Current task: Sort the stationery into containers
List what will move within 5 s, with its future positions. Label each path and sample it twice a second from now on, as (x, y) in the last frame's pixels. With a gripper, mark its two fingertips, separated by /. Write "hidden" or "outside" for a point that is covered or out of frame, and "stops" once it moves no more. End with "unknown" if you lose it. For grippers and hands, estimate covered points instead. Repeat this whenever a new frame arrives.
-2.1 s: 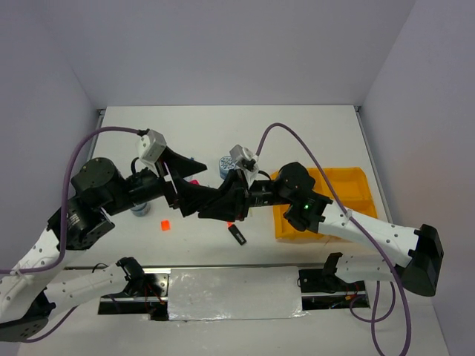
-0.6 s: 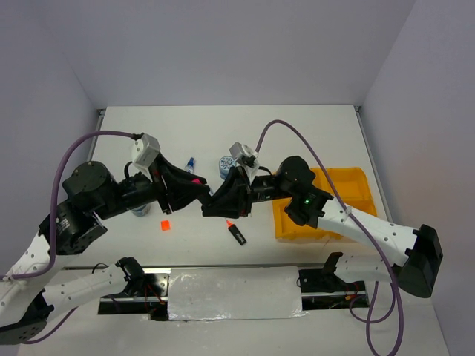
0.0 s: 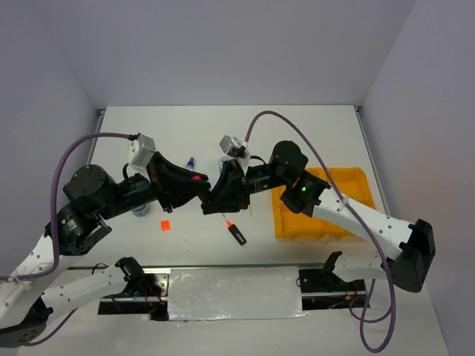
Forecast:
pink-capped black highlighter: (204, 189) (195, 178) (196, 176) (200, 174) (208, 178) (241, 169) (296, 151) hidden (299, 193) stops
robot's left gripper: (211, 181)/(213, 185) (208, 172)/(209, 177) (206, 169)/(208, 173) (214, 173)/(215, 177) (214, 177)/(217, 179) (160, 168)/(190, 168) (151, 198)/(180, 203) (152, 199)/(181, 204) (149, 199)/(179, 203) (141, 200)/(170, 201) (129, 204)/(159, 200)
robot's right gripper: (202, 210)/(201, 206) (200, 198)/(198, 195) (200, 193)/(199, 190) (207, 190)/(206, 187) (214, 196)/(213, 192) (224, 179)/(225, 177) (291, 158)/(294, 161) (304, 172)/(306, 175) (298, 173)/(307, 185) (253, 167)/(277, 169) (223, 232)/(237, 217)

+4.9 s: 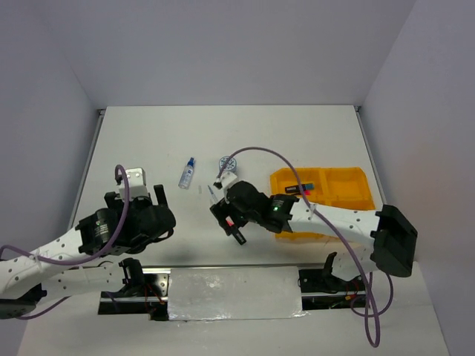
orange-tipped black highlighter: (236, 233) (236, 233) hidden hidden (242, 241) (239, 243) (229, 247) (209, 243) (197, 238) (192, 235) (194, 231)
orange highlighter cap: hidden hidden hidden (165, 225) (165, 225) (167, 224) (178, 213) (196, 186) (186, 203) stops
robot's left gripper: (131, 203)/(161, 199) (130, 203)/(160, 199) (138, 202)/(168, 200) (151, 218)/(177, 211) (150, 224)/(173, 215) (157, 227)/(171, 221) (174, 210)/(180, 207) (197, 181)/(198, 184) (188, 197)/(185, 204) stops
robot's right gripper: (221, 223)/(238, 207) (227, 239)/(238, 226) (230, 239)/(235, 234) (240, 239)/(246, 234) (241, 243)/(247, 238) (240, 250)/(246, 245) (229, 254)/(234, 248) (207, 248)/(208, 240) (195, 242)/(194, 233) (189, 240)/(189, 231) (192, 236)/(192, 227)

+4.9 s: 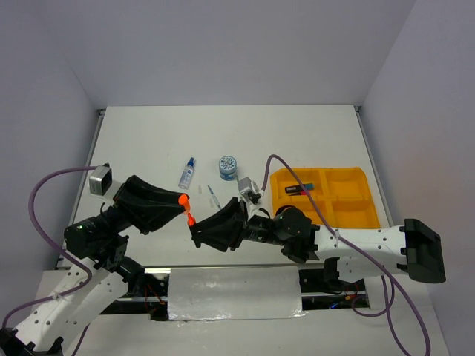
orange-tipped black highlighter: (194, 231) (193, 232) (192, 227) (190, 227) (190, 221) (188, 214) (188, 209) (186, 207) (186, 209) (185, 221) (182, 230)
orange highlighter cap: (184, 203) (186, 205) (187, 206) (184, 205) (186, 206) (184, 200) (184, 194) (181, 194) (182, 197) (181, 211) (178, 220)
robot's left gripper: (187, 197)/(184, 205) (189, 199)/(186, 207) (190, 200)/(187, 208) (187, 199)/(185, 207) (189, 200)/(187, 209) (193, 199)/(190, 212) (193, 193)/(193, 215) (192, 189)/(194, 209) (194, 194)/(195, 204) (197, 212)/(195, 224) (193, 221)/(189, 235)
robot's right gripper: (192, 235)/(192, 226) (192, 236)/(192, 228) (190, 228)/(191, 219) (188, 230)/(187, 221) (189, 226)/(189, 217) (186, 219)/(187, 209) (187, 213)/(188, 203) (184, 212)/(186, 203) (184, 213)/(186, 203) (193, 232)/(190, 206) (188, 246)/(176, 225)

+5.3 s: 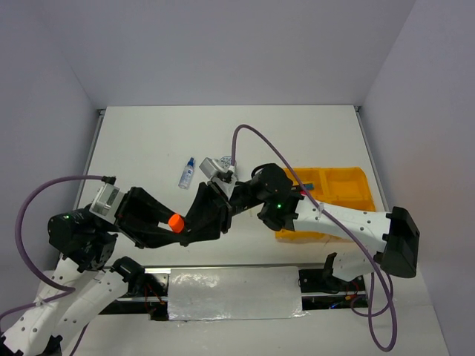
orange-tipped black highlighter: (180, 233) (179, 233) (182, 222) (186, 211) (187, 205) (187, 206) (188, 209) (190, 215) (192, 216) (195, 214) (205, 209)
orange highlighter cap: (176, 223) (174, 223) (177, 211) (179, 200) (180, 193) (181, 193) (183, 197) (183, 202) (185, 203) (186, 201) (193, 198)
robot's left gripper: (192, 222)/(188, 236) (192, 215)/(187, 237) (193, 198)/(190, 233) (186, 181)/(189, 212) (187, 175)/(193, 196) (189, 182)/(192, 195) (193, 186)/(194, 191) (191, 196)/(192, 200) (192, 197)/(193, 202) (192, 193)/(193, 197) (211, 202)/(211, 206)
robot's right gripper: (180, 242)/(174, 234) (178, 242)/(174, 235) (183, 227)/(181, 221) (183, 215)/(184, 209) (183, 212)/(184, 206) (182, 211)/(183, 205) (183, 212)/(184, 207) (185, 219)/(186, 214) (188, 219)/(189, 215) (187, 213)/(188, 209) (206, 222)/(206, 218)

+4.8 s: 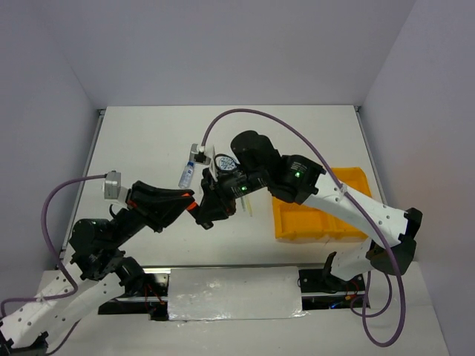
orange-tipped black highlighter: (198, 214) (213, 202) (228, 188) (245, 170) (262, 173) (280, 176) (297, 179) (308, 185) (310, 188) (312, 191) (316, 193)
orange highlighter cap: (189, 200) (199, 195) (208, 199) (216, 221) (232, 213) (248, 204) (265, 196) (269, 194) (269, 194) (269, 194) hidden
robot's left gripper: (200, 198)/(200, 202) (206, 192)/(206, 196) (211, 184)/(214, 188) (176, 157)/(204, 166) (163, 172)/(192, 176) (200, 191)/(226, 198) (236, 183)/(253, 197) (254, 181)/(261, 198) (258, 185)/(263, 201) (261, 185)/(266, 201) (266, 185)/(271, 200)
robot's right gripper: (195, 217)/(195, 213) (205, 203)/(204, 199) (218, 194)/(217, 189) (242, 169)/(244, 166) (257, 163)/(260, 161) (288, 171)/(291, 171) (297, 179)/(301, 179) (303, 185)/(306, 185) (305, 189)/(309, 188) (308, 191)/(312, 190) (312, 193)/(315, 192)

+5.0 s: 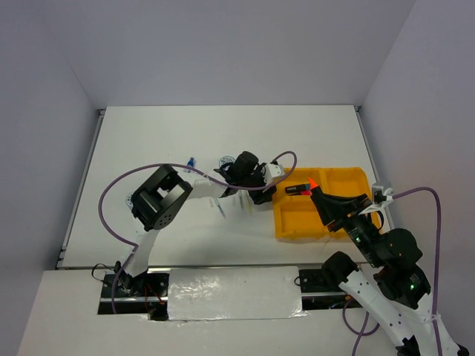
orange-tipped black highlighter: (316, 193) (316, 193) (316, 193) (312, 192) (290, 198) (272, 211) (253, 224) (247, 220) (245, 221) (241, 222) (237, 223)
orange highlighter cap: hidden hidden (266, 193) (257, 191) (245, 184) (229, 201) (213, 219) (217, 220) (219, 220) stops
robot's left gripper: (266, 185)/(271, 200) (268, 189)/(270, 196) (260, 189)/(263, 196) (252, 187)/(256, 193) (245, 185)/(248, 194) (223, 213)/(224, 223) (214, 214)/(213, 226) (218, 215)/(217, 226) (219, 215)/(218, 226) (219, 215)/(219, 226) (222, 217)/(221, 228)
robot's right gripper: (312, 193)/(316, 192) (312, 194)/(315, 192) (312, 194)/(315, 192) (307, 192)/(311, 191) (279, 202)/(282, 199) (260, 219)/(261, 215) (251, 226)/(250, 224) (245, 222)/(245, 221) (243, 224)/(243, 223) (239, 226)/(239, 226) (235, 226)/(235, 225)

